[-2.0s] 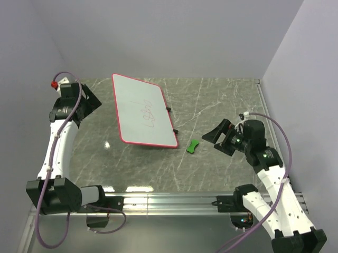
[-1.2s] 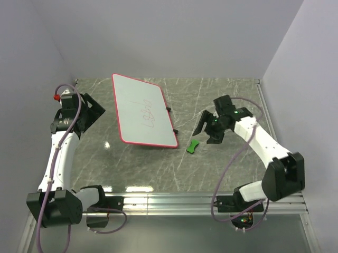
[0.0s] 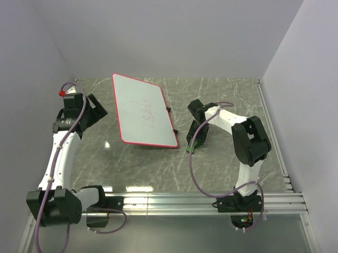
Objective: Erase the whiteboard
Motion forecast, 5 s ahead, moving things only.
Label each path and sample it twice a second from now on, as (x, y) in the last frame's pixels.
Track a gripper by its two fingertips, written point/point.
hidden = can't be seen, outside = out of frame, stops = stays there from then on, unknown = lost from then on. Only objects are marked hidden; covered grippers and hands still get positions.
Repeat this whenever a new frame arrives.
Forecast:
red-framed whiteboard: (143, 112) (143, 112) (143, 112) (143, 112) (143, 112) (150, 116) (157, 117) stops
green eraser: (192, 146) (194, 144) (197, 141) (200, 134) (201, 131) (183, 101) (157, 102) (159, 112) (173, 120) (162, 108) (154, 101)
robot's left gripper: (91, 121)/(105, 111) (91, 120)/(106, 110) (99, 112)/(113, 103) (109, 96)/(121, 89) (126, 111)/(131, 107) (138, 113)/(138, 113) (146, 114)/(146, 114) stops
robot's right gripper: (189, 144)/(196, 147) (191, 146)/(195, 147) (196, 141)/(200, 142) (199, 133)/(203, 134) (201, 130)/(204, 132) (184, 100)/(186, 102) (150, 107)/(153, 108) (154, 108)/(156, 109) (173, 122)/(176, 123) (157, 102)/(160, 103) (149, 100)/(152, 102)

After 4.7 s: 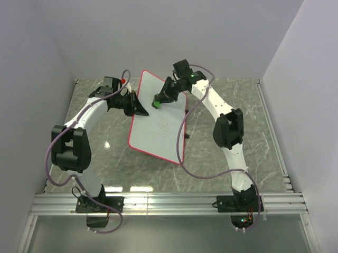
green eraser: (157, 102) (153, 101) (166, 107) (176, 115) (168, 117) (157, 119) (167, 127) (176, 133) (171, 125) (163, 123) (155, 126)
robot's right gripper: (155, 101)/(158, 103) (147, 100)/(149, 102) (166, 105)/(168, 107) (177, 116)/(180, 117) (160, 117)/(163, 117) (155, 118)/(158, 119) (161, 129)/(164, 129) (175, 133)/(178, 134) (169, 122)/(172, 122) (163, 120)/(166, 121) (152, 126)/(155, 126)

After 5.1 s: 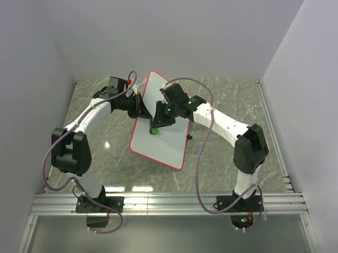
green eraser: (154, 126) (158, 136) (172, 139) (190, 144) (207, 140) (215, 138) stops
robot's left gripper: (152, 118)/(152, 118) (152, 118)/(152, 118) (152, 118)/(152, 118) (153, 118)/(153, 118) (155, 115)/(155, 115) (150, 115)/(156, 113) (144, 107)/(154, 104) (92, 103)/(102, 98) (90, 112)/(99, 105) (87, 120)/(98, 111) (87, 123)/(98, 115)
robot's right gripper: (152, 126)/(155, 126) (157, 136)/(159, 136) (169, 138)/(172, 139) (192, 141)/(195, 142) (212, 133)/(229, 139) (212, 140)/(229, 145) (211, 136)/(229, 141) (215, 124)/(233, 130) (218, 119)/(236, 124) (229, 137)/(244, 140) (226, 142)/(242, 144)

